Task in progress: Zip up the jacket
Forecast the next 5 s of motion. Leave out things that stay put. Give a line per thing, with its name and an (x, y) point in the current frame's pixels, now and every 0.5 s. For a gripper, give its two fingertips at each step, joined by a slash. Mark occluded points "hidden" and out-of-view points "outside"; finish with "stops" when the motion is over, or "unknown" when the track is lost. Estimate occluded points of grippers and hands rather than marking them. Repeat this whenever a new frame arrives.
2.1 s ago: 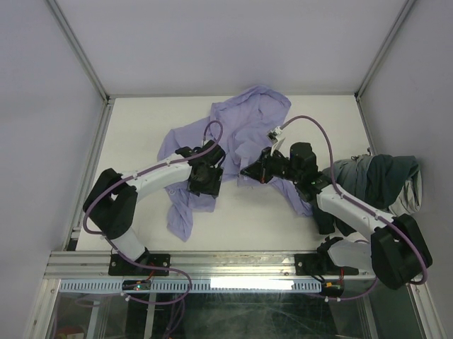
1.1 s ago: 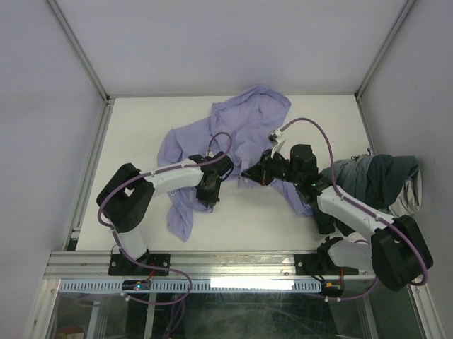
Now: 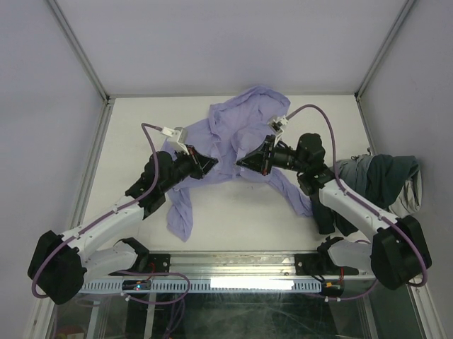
robot's left gripper: (216, 159)/(217, 159) (222, 152)/(222, 152) (221, 154)/(222, 154) (222, 155)/(222, 155) (223, 156)/(223, 156) (225, 158)/(225, 159) (226, 165)/(226, 165) (223, 161)/(223, 161) (228, 165)/(228, 165) (215, 163)/(222, 159) (220, 165)/(223, 159)

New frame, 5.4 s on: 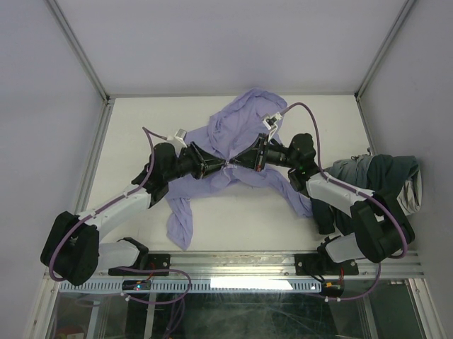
robot's right gripper: (230, 159)/(230, 159) (230, 158)/(230, 158) (229, 159)/(229, 159) (227, 160)/(227, 160) (227, 161)/(227, 161) (225, 150)/(225, 150) (229, 153)/(231, 152) (238, 176)/(243, 171) (229, 180)/(233, 176) (229, 177)/(229, 177) (230, 171)/(230, 171)

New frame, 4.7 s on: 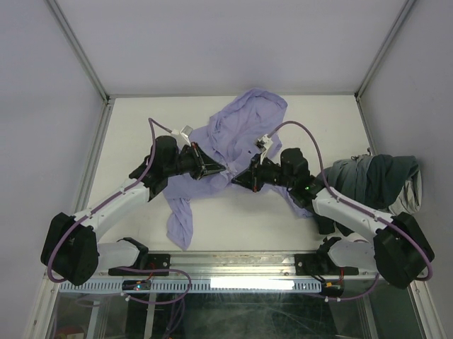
robot's left gripper: (224, 167)/(225, 167) (225, 170)/(225, 169) (226, 168)/(226, 168) (211, 167)/(215, 166) (199, 171)/(209, 165) (203, 176)/(210, 169) (204, 171)/(209, 163) (206, 166)/(209, 160) (206, 164)/(208, 157) (209, 163)/(211, 157) (211, 163)/(212, 158)
robot's right gripper: (231, 180)/(231, 180) (230, 166)/(230, 166) (225, 153)/(225, 153) (221, 156)/(221, 156) (209, 157)/(209, 157) (207, 154)/(207, 154) stops

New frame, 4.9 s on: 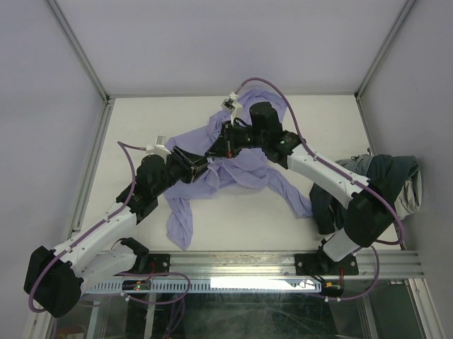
robot's left gripper: (211, 162)/(212, 158) (213, 163)/(214, 163) (216, 162)/(217, 162) (197, 169)/(203, 168) (190, 167)/(197, 159) (209, 164)/(212, 156) (202, 155)/(202, 146) (204, 152)/(204, 143) (206, 153)/(206, 145) (207, 149)/(207, 149) (201, 150)/(201, 149)
robot's right gripper: (205, 155)/(205, 155) (211, 150)/(211, 150) (220, 145)/(220, 145) (217, 161)/(217, 161) (207, 146)/(207, 146) (204, 136)/(204, 136) (207, 141)/(207, 141) (207, 146)/(207, 146) (207, 146)/(207, 146) (210, 147)/(210, 147) (228, 135)/(228, 135)

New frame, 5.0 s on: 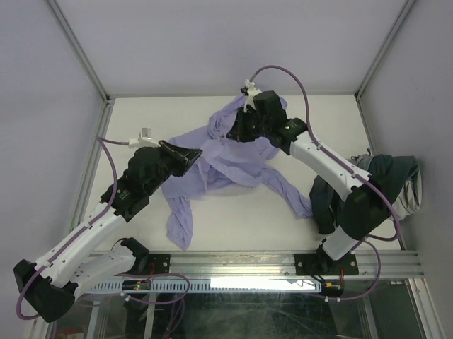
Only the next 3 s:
lavender hooded jacket: (227, 155) (226, 157) (229, 143) (237, 145) (235, 154) stops
robot's left gripper: (200, 151)/(200, 150) (177, 142)/(178, 141) (142, 63)/(142, 63) (161, 148)/(161, 148) (155, 168)/(164, 160) (75, 126)/(104, 112) (76, 140)/(101, 123)
robot's right gripper: (229, 135)/(229, 135) (271, 121)/(271, 121) (337, 61)/(337, 61) (324, 123)/(324, 123) (313, 145)/(321, 148) (340, 125)/(372, 128) (344, 131)/(378, 134)

